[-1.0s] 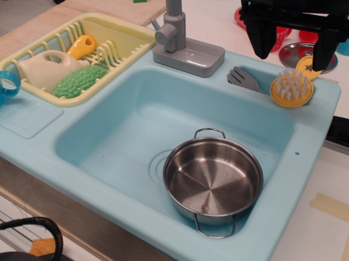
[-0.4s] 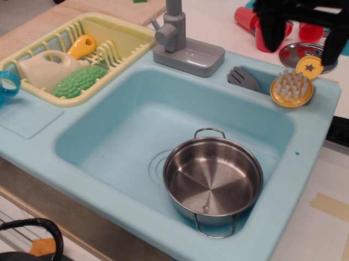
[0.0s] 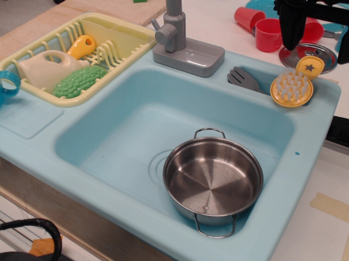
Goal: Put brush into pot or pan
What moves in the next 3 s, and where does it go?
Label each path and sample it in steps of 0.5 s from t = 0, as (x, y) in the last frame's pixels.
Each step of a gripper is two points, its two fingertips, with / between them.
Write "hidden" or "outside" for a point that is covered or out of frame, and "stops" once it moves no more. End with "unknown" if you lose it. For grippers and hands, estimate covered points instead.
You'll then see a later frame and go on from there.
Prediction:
yellow scrub brush: (296, 82) (296, 82) (296, 82) (291, 87) (286, 91) (249, 117) (215, 153)
black robot gripper: (290, 50)/(342, 64) (284, 66)/(334, 77) (280, 83)/(329, 94) (279, 88)/(319, 97) (278, 94)/(309, 100) (241, 117)/(272, 123) (209, 149)/(239, 154)

